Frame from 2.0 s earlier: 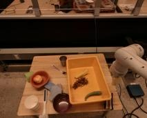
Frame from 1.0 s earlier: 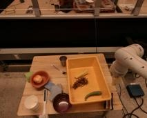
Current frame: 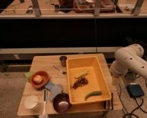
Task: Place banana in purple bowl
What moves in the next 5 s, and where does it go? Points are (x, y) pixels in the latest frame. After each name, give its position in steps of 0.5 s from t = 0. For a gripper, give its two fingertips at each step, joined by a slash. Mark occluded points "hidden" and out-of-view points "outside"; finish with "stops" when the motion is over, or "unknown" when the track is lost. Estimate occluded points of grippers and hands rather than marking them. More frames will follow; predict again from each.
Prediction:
robot's right gripper: (113, 84)/(109, 70) (113, 84)/(109, 70) (112, 82)/(108, 69) (104, 69)/(98, 58) (97, 62)/(90, 52) (97, 62)/(90, 52) (97, 62)/(90, 52) (92, 65)/(86, 55) (90, 67)/(84, 58) (89, 70)/(82, 61) (88, 72)/(82, 63)

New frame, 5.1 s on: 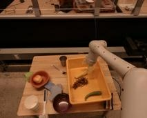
yellow banana: (82, 74) (82, 74) (82, 74) (82, 74) (82, 74) (82, 74) (82, 75) (83, 72) (82, 69) (80, 71) (78, 73)
robot's right gripper: (88, 73)/(82, 64) (87, 74)/(81, 65) (86, 76)/(80, 67) (88, 77)/(81, 69) (88, 77)/(81, 69) (85, 75)/(82, 72) (85, 75)/(83, 72) (87, 72)/(84, 69) (88, 67)/(85, 64) (83, 70)/(82, 69) (82, 70)/(82, 69)

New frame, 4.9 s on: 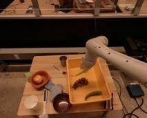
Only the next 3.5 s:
yellow banana: (79, 72) (70, 77) (63, 87) (62, 91) (62, 94) (62, 96) stops
robot's right gripper: (83, 70)/(82, 69) (75, 73)/(74, 72) (66, 81)/(65, 81) (67, 86)/(66, 85) (65, 88)/(64, 88) (64, 89)/(63, 89) (66, 90)/(60, 89) (70, 91)/(55, 88)

